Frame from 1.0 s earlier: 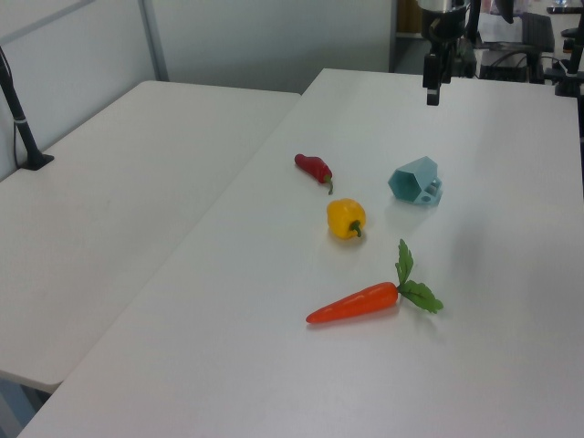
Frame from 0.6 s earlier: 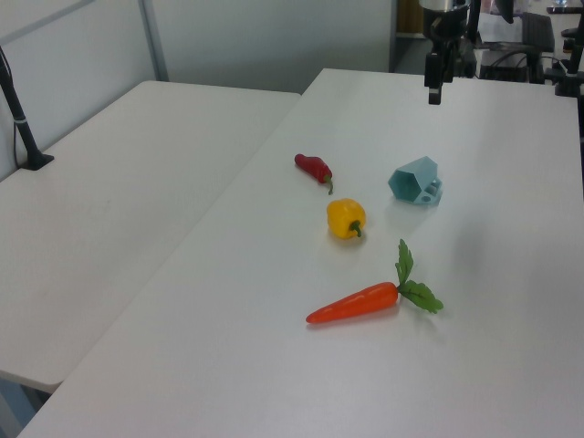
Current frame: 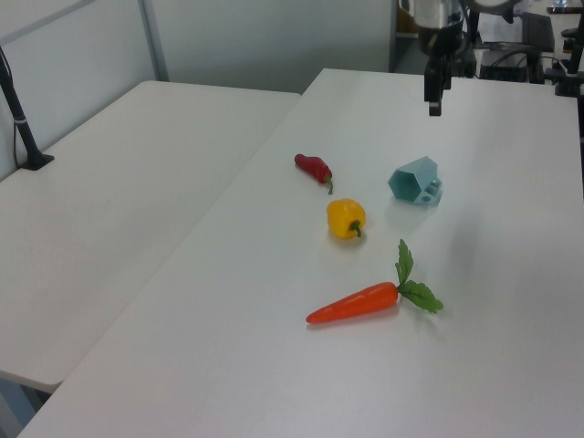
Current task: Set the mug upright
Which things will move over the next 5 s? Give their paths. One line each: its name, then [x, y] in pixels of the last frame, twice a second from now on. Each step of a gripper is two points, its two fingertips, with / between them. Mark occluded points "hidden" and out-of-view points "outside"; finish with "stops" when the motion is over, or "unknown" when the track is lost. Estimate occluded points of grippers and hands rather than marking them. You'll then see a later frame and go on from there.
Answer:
light teal hexagonal mug: [416, 182] [416, 182] [416, 182] [416, 182] [416, 182] [418, 178] [421, 170] [418, 173] [406, 191] [401, 198] [401, 198]
gripper: [444, 91]/[434, 116] [435, 126]/[426, 158] [431, 144]/[419, 179] [425, 156]/[412, 188] [424, 159]/[416, 183] [427, 159]/[424, 167] [428, 155]/[427, 159] [417, 164]/[416, 167] [400, 187]/[399, 191] [403, 164]/[399, 184] [419, 104]/[411, 127]

